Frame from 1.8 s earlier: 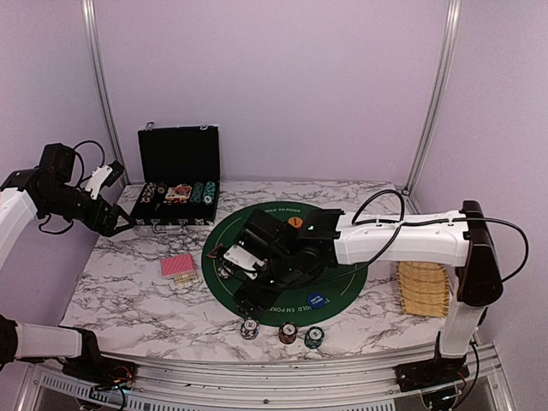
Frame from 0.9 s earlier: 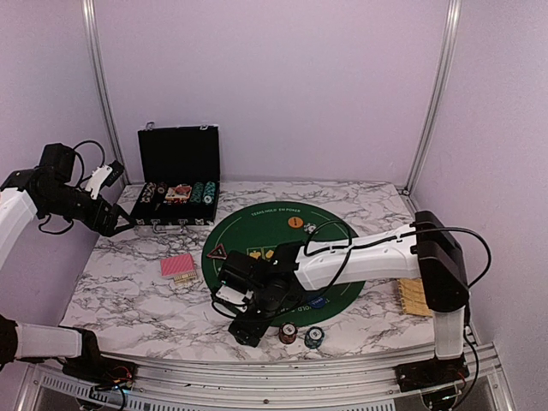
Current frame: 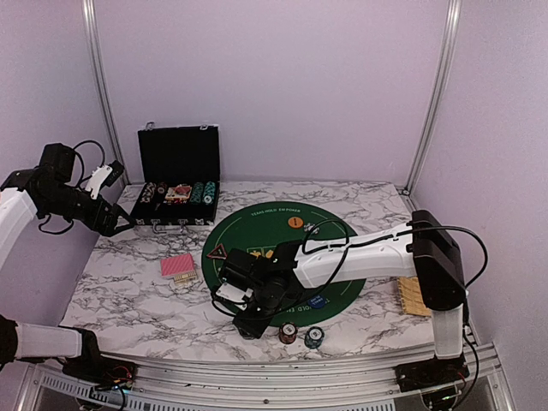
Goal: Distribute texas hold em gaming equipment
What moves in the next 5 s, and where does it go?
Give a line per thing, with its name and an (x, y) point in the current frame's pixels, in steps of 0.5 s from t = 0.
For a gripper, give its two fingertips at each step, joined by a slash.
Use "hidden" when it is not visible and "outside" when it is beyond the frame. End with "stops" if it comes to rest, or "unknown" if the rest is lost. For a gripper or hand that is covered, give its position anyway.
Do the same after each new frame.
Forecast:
robot's right gripper: (243, 335)/(252, 321) (243, 332)/(250, 321) (259, 303)/(268, 294) (330, 291)/(341, 286) (332, 294)/(343, 290) (330, 296)/(347, 289) (306, 276)/(329, 263) (276, 329)/(299, 304) (278, 343)/(298, 318) (280, 341)/(295, 323) (282, 336)/(291, 326)

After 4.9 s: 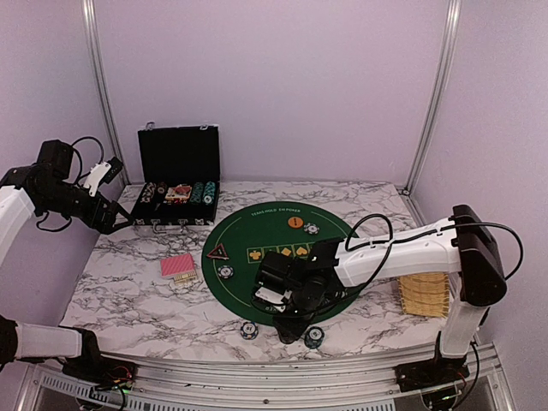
robot's right gripper: (282, 336)/(291, 326) (282, 334)/(291, 323) (273, 319)/(283, 308) (288, 332)/(296, 321) (285, 334)/(294, 323) (284, 335)/(293, 324) (282, 335)/(293, 322) (283, 334)/(292, 323) (276, 325)/(285, 314) (224, 297)/(234, 287) (225, 290)/(235, 283)

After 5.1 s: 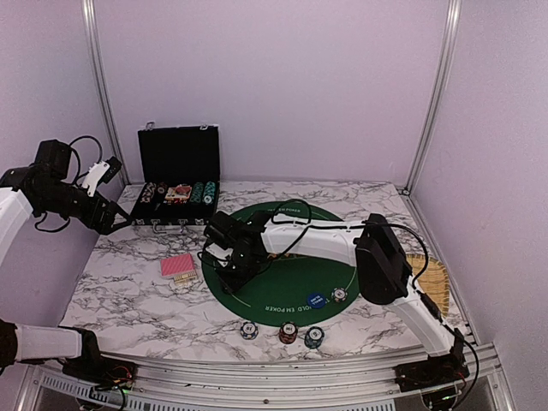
robot's right gripper: (225, 292)/(235, 284) (221, 292)/(236, 281) (229, 284)/(245, 270) (280, 337)/(300, 315) (278, 338)/(296, 319) (279, 337)/(294, 321) (279, 337)/(292, 323) (281, 335)/(291, 325) stops

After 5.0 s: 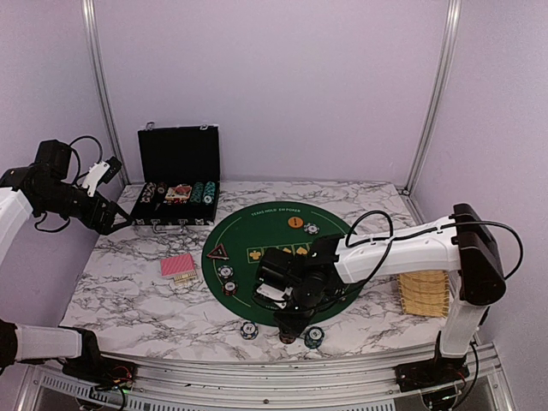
small stack of black and red poker chips: (289, 331) hidden (251, 320) (251, 320) (251, 320) (251, 320) (251, 320) hidden hidden hidden hidden
blue and white poker chip: (249, 329) (249, 329) (236, 338) (207, 353) stops
blue and white poker chip: (249, 330) (249, 330) (240, 335) (225, 344) stops
blue and white poker chip: (249, 331) (249, 331) (244, 333) (234, 342) stops
blue and white poker chip: (249, 331) (249, 331) (248, 332) (247, 332) (247, 332) (247, 332) (247, 332) (251, 336) (244, 341) (242, 346) (242, 348)
blue and white poker chip: (249, 332) (249, 332) (249, 332) (249, 332) (249, 332) (249, 332) (249, 332) (249, 332) (245, 328) (238, 328) (234, 327)
robot's right gripper: (284, 333)/(292, 323) (273, 306)/(283, 296) (267, 231)/(267, 230) (274, 244)/(282, 240) (249, 292)/(274, 276) (235, 317)/(262, 301) (240, 322)/(263, 306) (245, 328)/(265, 316) (244, 323)/(261, 312) (249, 317)/(266, 307) (251, 317)/(269, 306)

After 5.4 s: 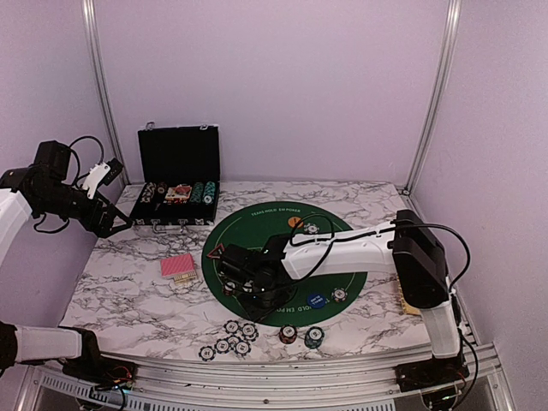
robot's right gripper: (254, 316)/(266, 309) (264, 307)/(275, 300) (283, 281)/(294, 274) (283, 250)/(293, 245) (277, 237)/(287, 233) (277, 227)/(287, 224) (276, 225)/(286, 222) (271, 218)/(290, 212) (260, 259)/(283, 243) (273, 335)/(295, 311) (273, 345)/(293, 322)

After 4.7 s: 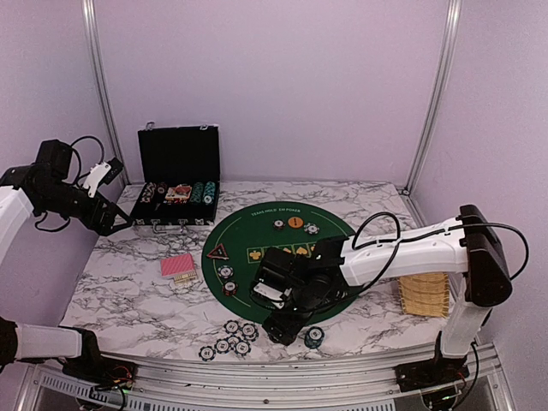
robot's left gripper: (112, 208)/(131, 223) (114, 210)/(133, 225) (114, 210)/(133, 225) (114, 210)/(133, 225) (114, 210)/(133, 225) (113, 210)/(132, 226) (113, 215)/(132, 233) stops
robot's right gripper: (272, 341)/(293, 317) (275, 344)/(294, 322) (279, 341)/(292, 325) (281, 338)/(290, 327) (283, 329)/(293, 319) (289, 310)/(300, 302) (290, 310)/(300, 302) (289, 311)/(301, 301) (291, 308)/(306, 296) (298, 326)/(321, 303) (303, 342)/(324, 319)

